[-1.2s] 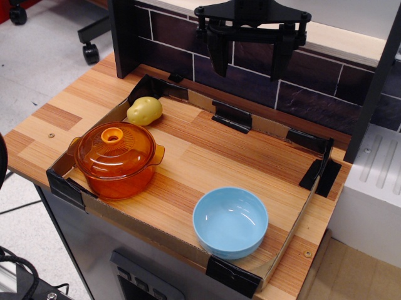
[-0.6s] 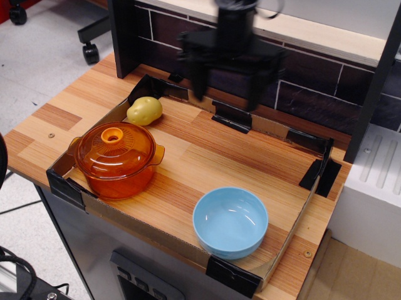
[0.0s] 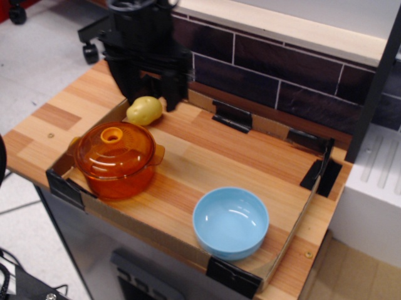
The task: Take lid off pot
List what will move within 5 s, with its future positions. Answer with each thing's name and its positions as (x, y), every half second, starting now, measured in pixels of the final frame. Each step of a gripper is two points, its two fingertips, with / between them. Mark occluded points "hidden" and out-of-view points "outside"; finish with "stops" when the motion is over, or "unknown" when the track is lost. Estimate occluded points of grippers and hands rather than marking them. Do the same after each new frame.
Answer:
orange transparent pot lid: (115, 150) (115, 150) (115, 150) (117, 150) (118, 148) (150, 105) (198, 116) (234, 142) (250, 159) stops
black robot gripper: (130, 101)/(171, 111) (107, 118)/(145, 133) (95, 139)/(132, 157) (99, 141)/(124, 153) (101, 135)/(120, 144) (134, 94)/(158, 100) (184, 105)/(209, 111) (219, 131)/(247, 140) (229, 147)/(267, 161) (224, 146)/(268, 162) (222, 144)/(266, 160)

